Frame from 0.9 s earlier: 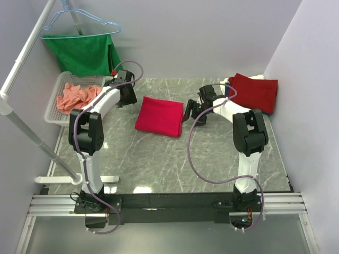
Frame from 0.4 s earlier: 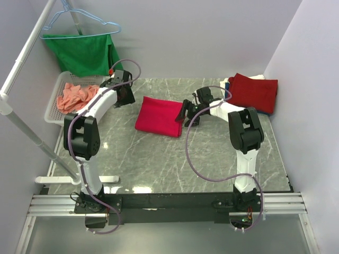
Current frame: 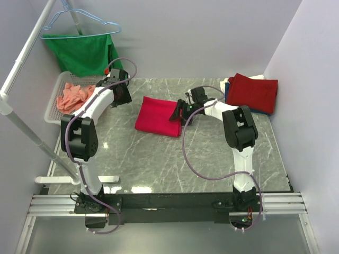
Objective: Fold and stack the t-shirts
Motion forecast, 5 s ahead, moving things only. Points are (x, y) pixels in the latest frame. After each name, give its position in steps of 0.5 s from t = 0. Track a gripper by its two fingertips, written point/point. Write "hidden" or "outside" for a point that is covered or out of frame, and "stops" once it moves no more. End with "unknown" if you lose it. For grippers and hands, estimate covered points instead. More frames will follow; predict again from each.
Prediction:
folded bright red t-shirt: (160, 116) (163, 119) (195, 129) (226, 131) (246, 134) (250, 126) (255, 125) stops
robot's left gripper: (117, 106)/(127, 103) (114, 106)/(124, 103) (115, 107)/(124, 103) (114, 106)/(124, 103) (116, 107)/(125, 103) (117, 108)/(127, 104) (119, 107)/(129, 104) (119, 107)/(129, 104) (121, 105)/(135, 101) (126, 108)/(142, 104) (130, 110)/(146, 106)
robot's right gripper: (169, 121)/(176, 125) (175, 126)/(175, 126) (208, 139)/(208, 139) (239, 143)/(239, 143) (259, 146)/(259, 146) (264, 133)/(264, 133) (271, 126)/(273, 127) (274, 119)/(281, 123) (244, 109)/(251, 112) (209, 111)/(217, 113) (184, 119)/(192, 119)

